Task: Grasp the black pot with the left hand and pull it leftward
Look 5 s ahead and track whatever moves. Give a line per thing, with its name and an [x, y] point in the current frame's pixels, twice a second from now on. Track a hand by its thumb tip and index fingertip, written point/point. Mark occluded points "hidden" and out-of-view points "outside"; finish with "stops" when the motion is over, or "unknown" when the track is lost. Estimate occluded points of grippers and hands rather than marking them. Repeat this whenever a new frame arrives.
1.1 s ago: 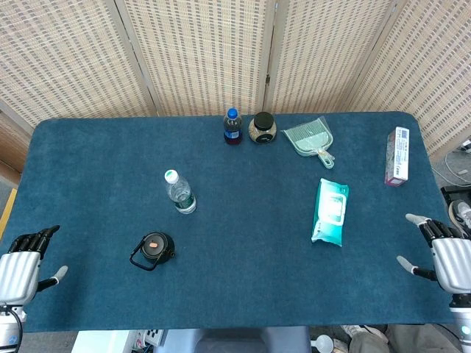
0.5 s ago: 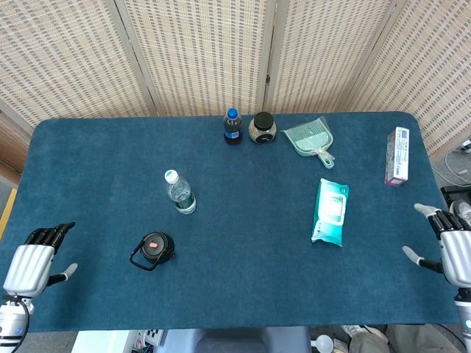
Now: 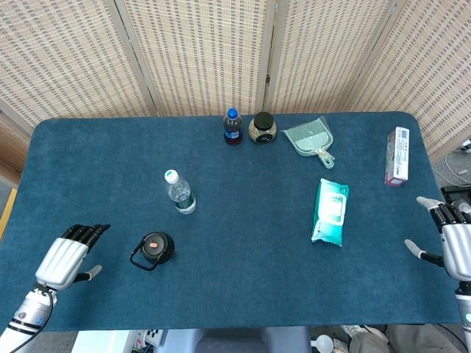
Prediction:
black pot with handle: [155, 249] [155, 249] [155, 249] [155, 248] [155, 243] stops
left robot hand: [101, 266]/[110, 225] [135, 268]/[149, 227] [156, 268]/[174, 229] [161, 269]/[180, 230] [155, 260]/[169, 222] [151, 260]/[160, 227] [143, 268]/[153, 236] [139, 270]/[148, 239] [140, 271]/[147, 240] [142, 274]/[148, 245] [144, 277]/[150, 249]
right robot hand: [405, 240]/[417, 199] [405, 243]/[417, 201] [407, 244]/[419, 202] [411, 245]/[424, 203] [411, 244]/[423, 202] [412, 241]/[425, 199] [413, 237]/[427, 195] [414, 237]/[428, 195] [415, 239]/[429, 197] [416, 241]/[431, 198] [418, 243]/[434, 200]

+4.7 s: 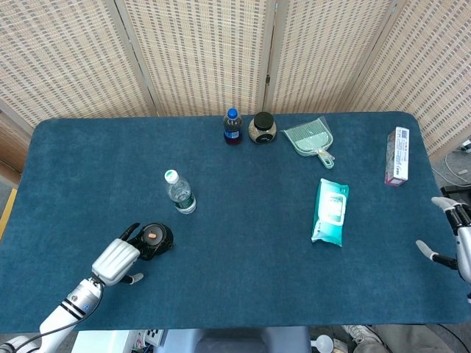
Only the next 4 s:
black pot with handle: [155, 240] [156, 241] [157, 242] [158, 245] [146, 245] [135, 245] [130, 244] [127, 244] [124, 242]
left robot hand: [143, 275]/[149, 247] [145, 279]/[152, 251] [148, 278]/[154, 253] [169, 271]/[157, 250] [155, 253]/[142, 248] [143, 237]/[130, 247] [136, 234]/[125, 247] [133, 235]/[123, 248] [132, 235]/[122, 249]
right robot hand: [417, 241]/[432, 199] [419, 243]/[435, 201] [423, 244]/[440, 202] stops

